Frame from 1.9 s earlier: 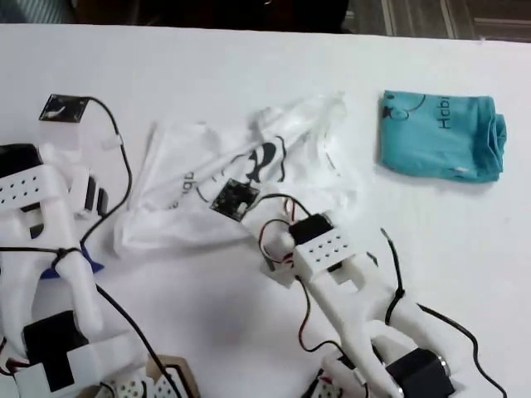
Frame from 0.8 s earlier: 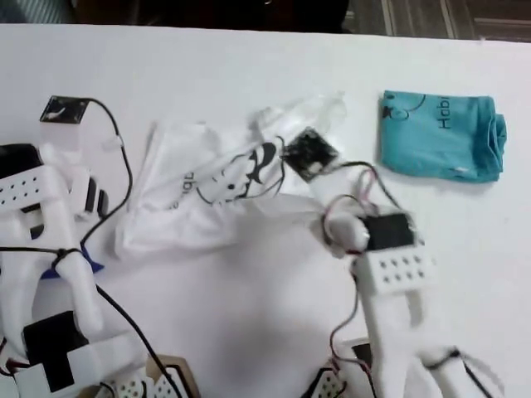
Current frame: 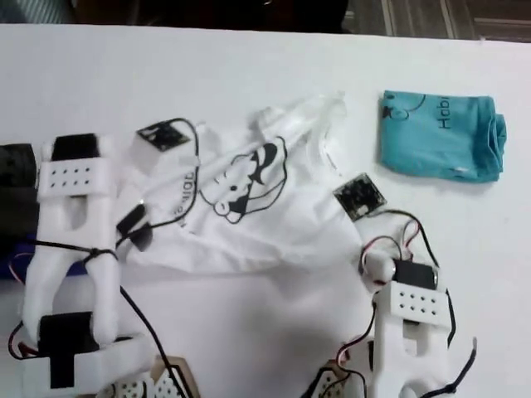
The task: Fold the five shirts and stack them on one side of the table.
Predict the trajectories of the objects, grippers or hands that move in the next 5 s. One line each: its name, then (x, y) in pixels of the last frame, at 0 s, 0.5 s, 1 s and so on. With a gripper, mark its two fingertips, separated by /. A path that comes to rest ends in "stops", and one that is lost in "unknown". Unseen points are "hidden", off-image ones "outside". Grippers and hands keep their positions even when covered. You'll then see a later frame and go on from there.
left gripper: (143, 250)/(136, 238) (168, 238)/(160, 229) (163, 282)/(152, 257) (164, 265)/(155, 247) (164, 265)/(157, 247) (163, 289)/(154, 263) (164, 300)/(156, 275) (166, 298)/(159, 279) (166, 282)/(157, 255) (168, 275)/(157, 242) (176, 300)/(163, 275)

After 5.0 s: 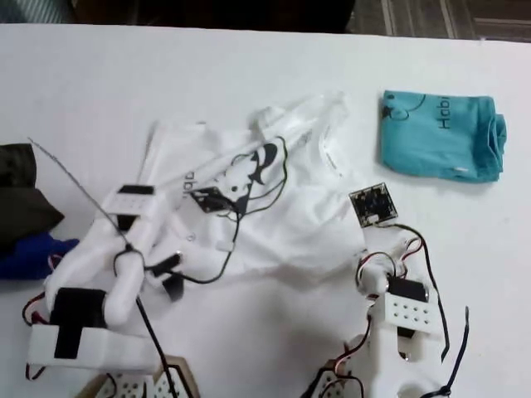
white shirt with panda print: (247, 201) (247, 201) (247, 201) (248, 195) (254, 167) (268, 159) (278, 167) (278, 187) (282, 187) (282, 200) (303, 223)
left gripper: (176, 300)/(163, 275) (174, 300)/(161, 275) (164, 294)/(152, 275) (150, 267)/(145, 260) (123, 198)/(122, 193) (95, 156)/(103, 162) (45, 141)/(58, 153) (40, 130)/(55, 148) (47, 125)/(60, 141) (51, 133)/(63, 147) (61, 139)/(71, 152)
right gripper: (368, 262)/(373, 258) (368, 262)/(373, 258) (368, 262)/(373, 258) (374, 246)/(380, 242) (406, 168)/(413, 163) (445, 106)/(454, 97) (503, 72)/(512, 55) (523, 61)/(529, 54) (529, 90)/(529, 83) (529, 135)/(529, 130) (528, 183)/(529, 178)

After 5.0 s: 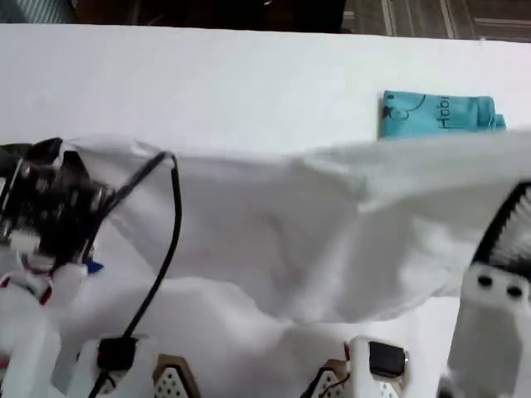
white shirt with panda print: (303, 223) (289, 238) (268, 223) (247, 208) (234, 200) stops
left gripper: (61, 139)/(71, 152) (56, 154)/(68, 166) (77, 158)/(86, 167) (97, 162)/(104, 168) (108, 173)/(114, 178) stops
right gripper: (528, 183)/(529, 178) (521, 145)/(529, 139) (438, 133)/(447, 128) (354, 121)/(363, 117) (279, 124)/(287, 120) (252, 135)/(261, 132) (255, 129)/(275, 123) (255, 135)/(272, 130) (255, 142)/(268, 138) (257, 138)/(267, 134) (265, 120)/(273, 117)

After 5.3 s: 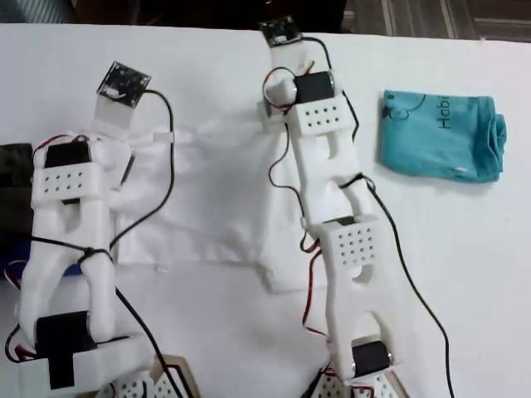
right gripper: (274, 105)/(282, 102) (265, 124)/(274, 121) (267, 115)/(275, 112) (267, 107)/(276, 104) (263, 122)/(276, 117) (255, 134)/(271, 128) (245, 138)/(261, 131) (242, 134)/(258, 127) (240, 130)/(255, 123) (259, 125)/(274, 119) (283, 119)/(298, 115)

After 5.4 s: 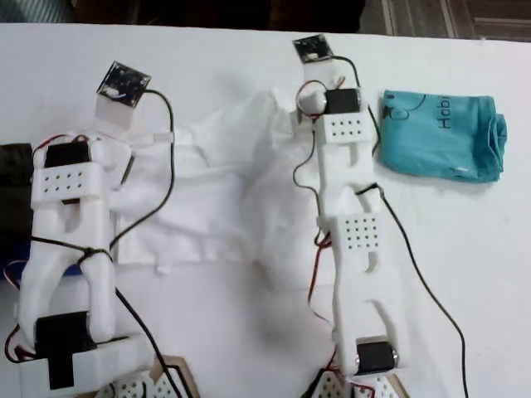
right gripper: (302, 114)/(317, 112) (267, 120)/(282, 115) (246, 123)/(261, 116) (250, 122)/(265, 116) (255, 124)/(270, 118) (257, 124)/(272, 119) (256, 124)/(271, 119) (256, 124)/(271, 119) (256, 126)/(270, 120) (256, 130)/(268, 125) (256, 128)/(264, 125)

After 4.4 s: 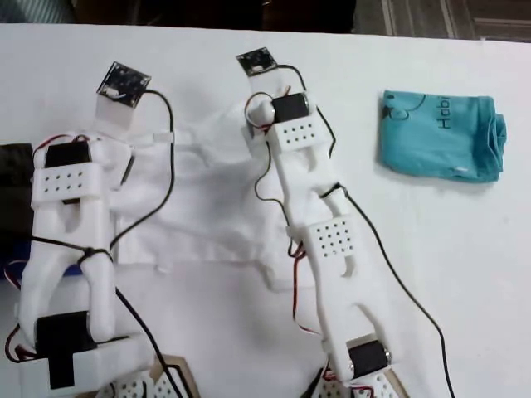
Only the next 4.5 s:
white shirt with panda print: (232, 197) (232, 197) (232, 197) (234, 191) (240, 174) (273, 183) (294, 226) (286, 265) (261, 180) (237, 172)
left gripper: (104, 168)/(110, 173) (104, 168)/(110, 173) (104, 168)/(110, 173) (94, 153)/(102, 158) (68, 130)/(78, 138) (36, 147)/(50, 159) (16, 183)/(31, 190) (12, 204)/(28, 208) (50, 100)/(64, 110) (106, 97)/(114, 103)
right gripper: (256, 130)/(269, 125) (256, 129)/(265, 126) (255, 122)/(263, 119) (292, 82)/(301, 79) (363, 33)/(373, 30) (467, 38)/(482, 40) (521, 110)/(528, 108) (510, 148)/(523, 149) (417, 3)/(436, 7) (351, 32)/(360, 27)

